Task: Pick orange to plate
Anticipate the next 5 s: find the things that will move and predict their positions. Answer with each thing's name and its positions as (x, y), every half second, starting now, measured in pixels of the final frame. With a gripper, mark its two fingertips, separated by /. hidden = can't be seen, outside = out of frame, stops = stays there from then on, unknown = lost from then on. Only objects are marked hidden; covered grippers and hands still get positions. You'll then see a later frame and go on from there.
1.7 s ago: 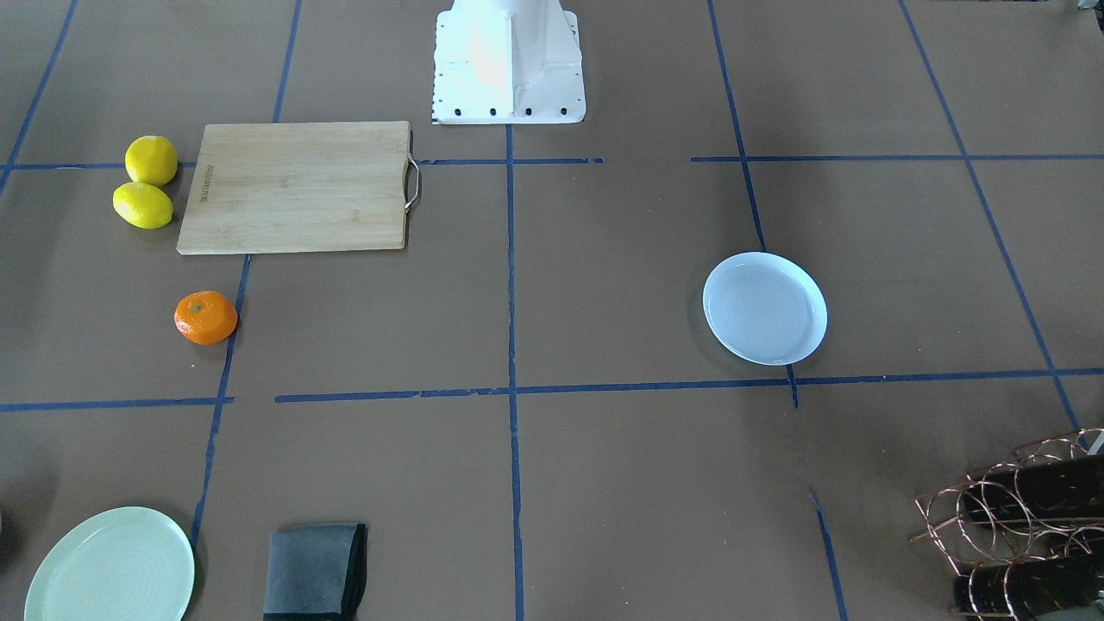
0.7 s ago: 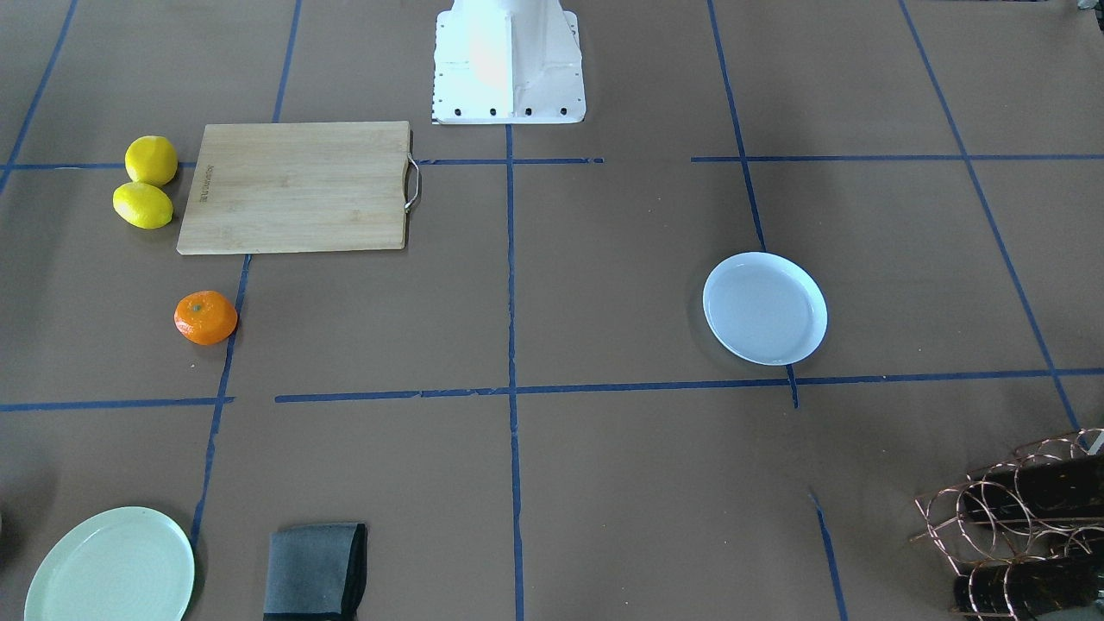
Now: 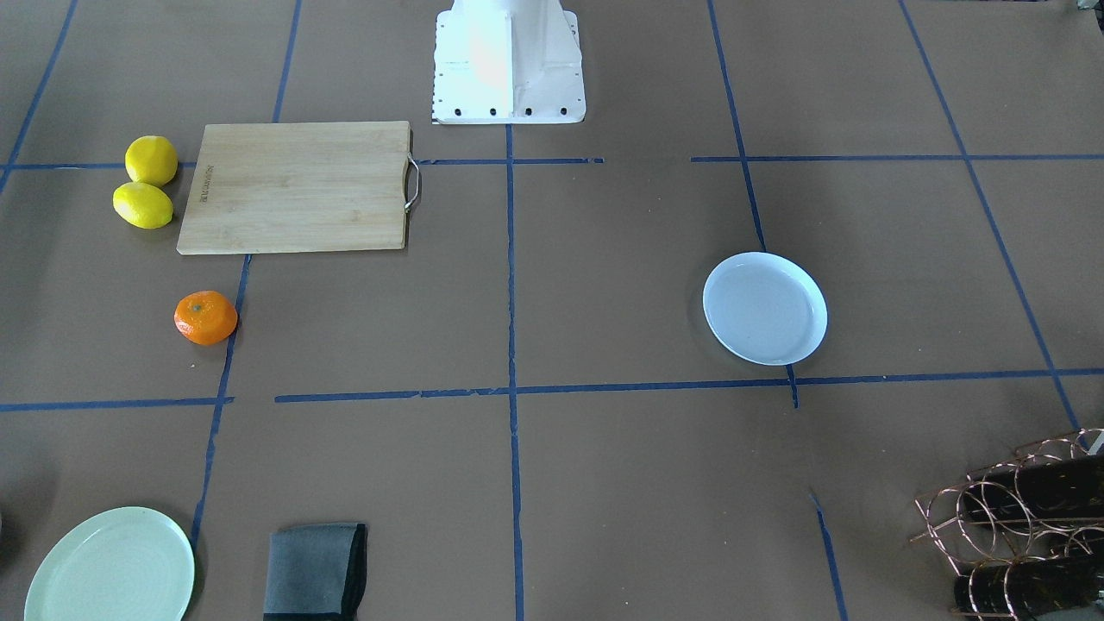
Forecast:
light blue plate: (764, 309) (764, 309) (764, 309) (764, 309) (758, 310) (740, 313) (723, 315) (610, 325) (534, 328) (510, 322) (505, 321)
robot's left gripper: outside outside/(1069, 246) (977, 292)/(916, 279) (886, 302)/(837, 303) (842, 317)/(807, 320) (818, 319)/(812, 319) (788, 313)/(787, 313) (672, 329)/(670, 329) (575, 319)/(573, 320) (583, 311)/(552, 311) (715, 306)/(650, 297)

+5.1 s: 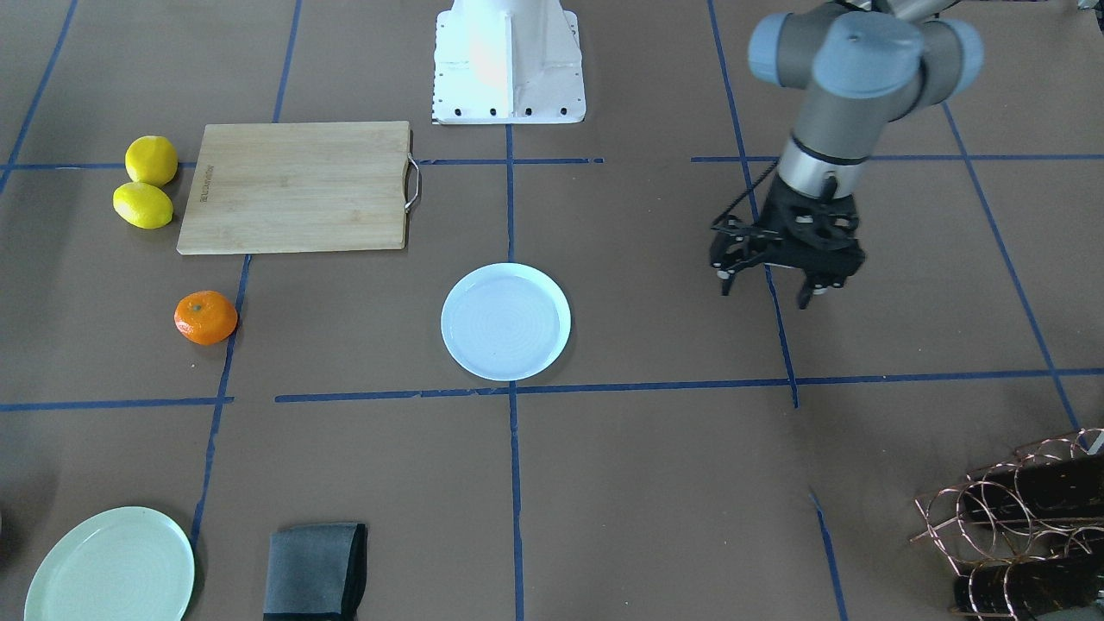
orange: (205, 317) (205, 317) (205, 317) (205, 317) (205, 317) (207, 318) (211, 319) (247, 320) (343, 320) (418, 318) (492, 315)
robot's left gripper: (792, 308)/(722, 296) (1080, 286)/(998, 271) outside outside outside stops
robot's right gripper: outside outside outside (139, 321)/(67, 346) (218, 299)/(149, 318) (234, 295)/(167, 313) (231, 304)/(165, 321) (253, 314)/(202, 328) (390, 306)/(339, 316) (518, 307)/(471, 312) (536, 307)/(488, 312)

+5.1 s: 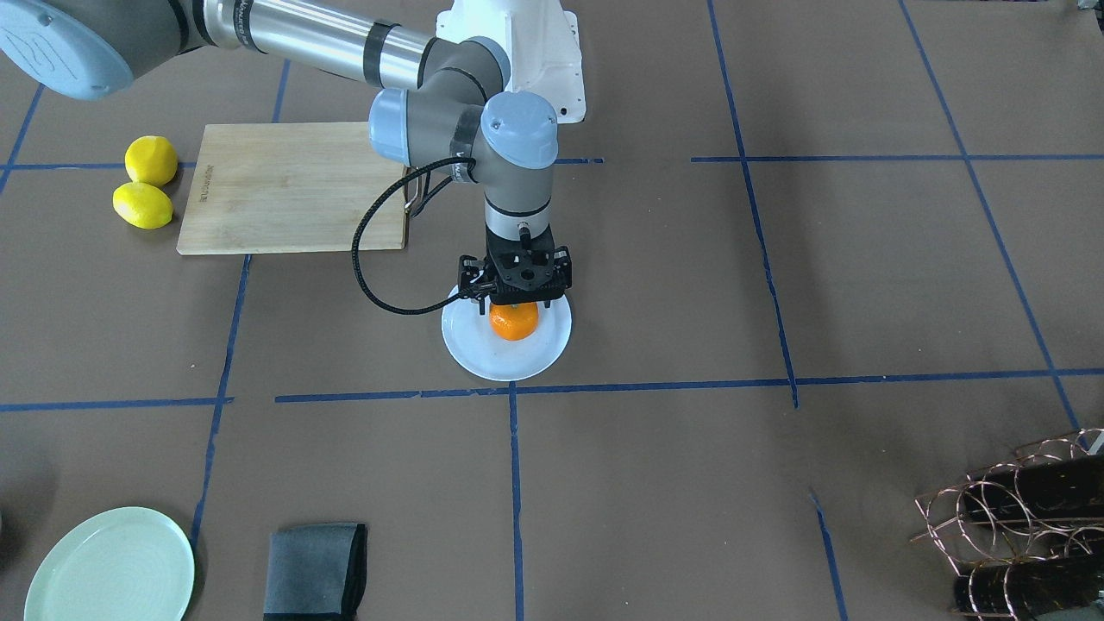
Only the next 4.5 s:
robot's right gripper: (542, 305)/(485, 312) (490, 318)/(424, 331) (273, 338)/(192, 370) outside outside outside outside outside stops

